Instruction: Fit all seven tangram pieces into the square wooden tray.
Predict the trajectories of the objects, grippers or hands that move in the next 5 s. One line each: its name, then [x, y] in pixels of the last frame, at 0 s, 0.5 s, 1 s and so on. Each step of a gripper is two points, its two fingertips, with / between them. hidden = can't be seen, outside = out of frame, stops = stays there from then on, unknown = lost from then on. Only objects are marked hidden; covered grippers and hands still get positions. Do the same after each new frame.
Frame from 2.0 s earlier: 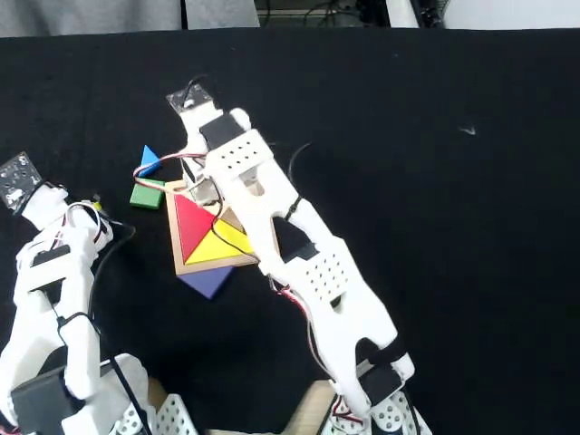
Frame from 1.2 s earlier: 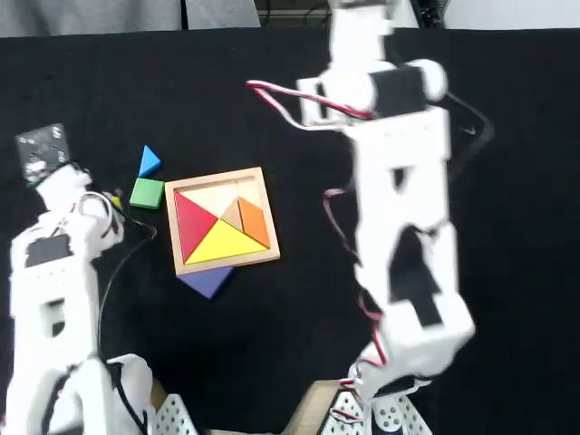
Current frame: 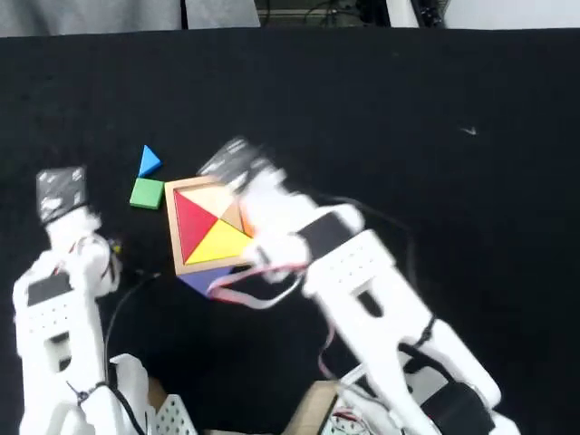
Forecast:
purple triangle: [208, 280] hidden hidden hidden [307, 247] [319, 249] hidden hidden hidden hidden [332, 235]
left gripper: [107, 248]/[118, 242] [52, 285]/[61, 276] [49, 289]/[58, 280] [49, 289]/[58, 280] [50, 290]/[60, 281] [51, 290]/[60, 281] [54, 288]/[63, 279] stops
right gripper: [283, 252]/[293, 243] [201, 285]/[207, 274] [189, 283]/[195, 272] [208, 270]/[215, 260] [270, 253]/[278, 244] [317, 241]/[328, 232] [328, 253]/[337, 244] [330, 262]/[338, 252] [330, 255]/[339, 244] [333, 247]/[341, 236] [340, 239]/[349, 229]

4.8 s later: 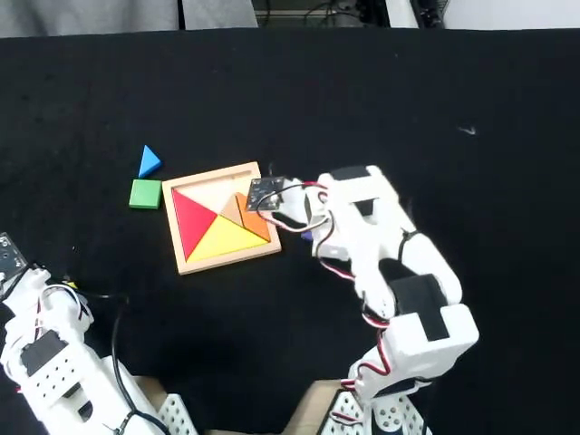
purple triangle: [328, 237] [339, 231] [349, 224] hidden hidden hidden hidden [353, 235] [354, 236] hidden [338, 234]
right gripper: [337, 241]/[345, 231] [345, 236]/[353, 226] [349, 218]/[360, 210] [343, 225]/[354, 216] [338, 231]/[348, 222] [338, 233]/[349, 224] [342, 231]/[353, 223] [346, 230]/[357, 222] [352, 231]/[362, 222] [358, 256]/[366, 246] [353, 247]/[362, 237]

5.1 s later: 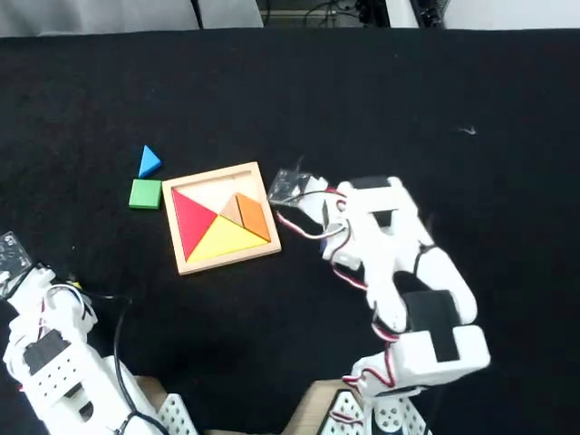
purple triangle: [338, 234] [336, 231] hidden hidden hidden hidden hidden hidden hidden hidden [332, 253]
right gripper: [353, 246]/[361, 236] [357, 245]/[366, 235] [338, 252]/[347, 242] [333, 252]/[343, 242] [330, 249]/[340, 239] [318, 248]/[328, 238] [317, 247]/[327, 237] [317, 247]/[327, 237] [313, 262]/[323, 252] [317, 252]/[328, 242] [316, 249]/[328, 239]

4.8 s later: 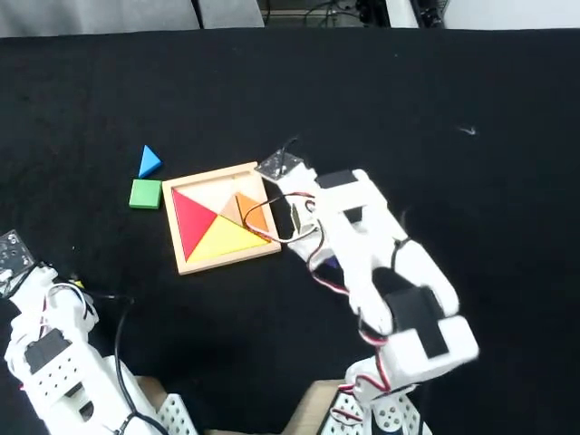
purple triangle: [332, 253] hidden hidden hidden [333, 256] [333, 256] [333, 252] [249, 202] [241, 185] stops
right gripper: [320, 247]/[331, 237] [311, 254]/[325, 244] [302, 261]/[318, 251] [307, 258]/[331, 245] [320, 260]/[343, 244] [324, 261]/[346, 244] [325, 257]/[346, 240] [243, 211]/[261, 191] [236, 196]/[253, 176] stops

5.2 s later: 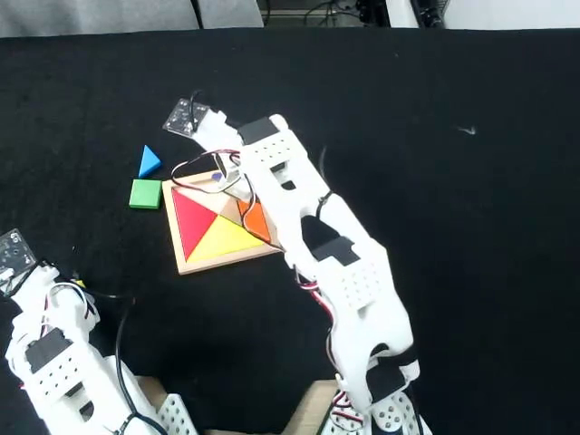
left gripper: [67, 283]/[76, 274] [67, 283]/[76, 274] [67, 283]/[76, 274] [67, 283]/[76, 274] [67, 283]/[76, 274] [67, 283]/[76, 274] [67, 283]/[76, 274] [65, 282]/[74, 273] [82, 262]/[94, 253] [114, 222]/[136, 217] [116, 198]/[154, 198]
right gripper: [236, 191]/[253, 171] [236, 192]/[253, 172] [234, 192]/[251, 172] [234, 192]/[251, 172] [246, 179]/[257, 169] [243, 175]/[254, 168] [256, 164]/[266, 158] [295, 138]/[306, 133] [339, 141]/[351, 137] [350, 183]/[363, 179] [337, 228]/[349, 223]

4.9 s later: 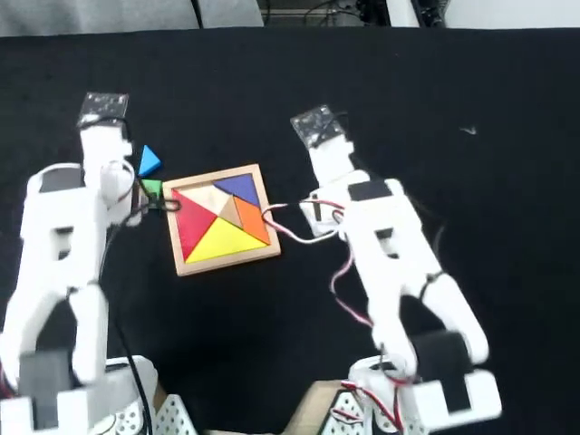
green square: [145, 194] [139, 198] [133, 202] [129, 206] [128, 210] [127, 215] [127, 216] [120, 215] [109, 211] [104, 201] [155, 196]
left gripper: [116, 198]/[154, 198] [115, 198]/[155, 198] [113, 198]/[155, 197] [112, 200]/[155, 198] [111, 206]/[149, 206] [109, 212]/[143, 214] [109, 211]/[154, 211] [103, 211]/[158, 212] [95, 210]/[149, 214] [91, 199]/[126, 200] [140, 192]/[174, 198]

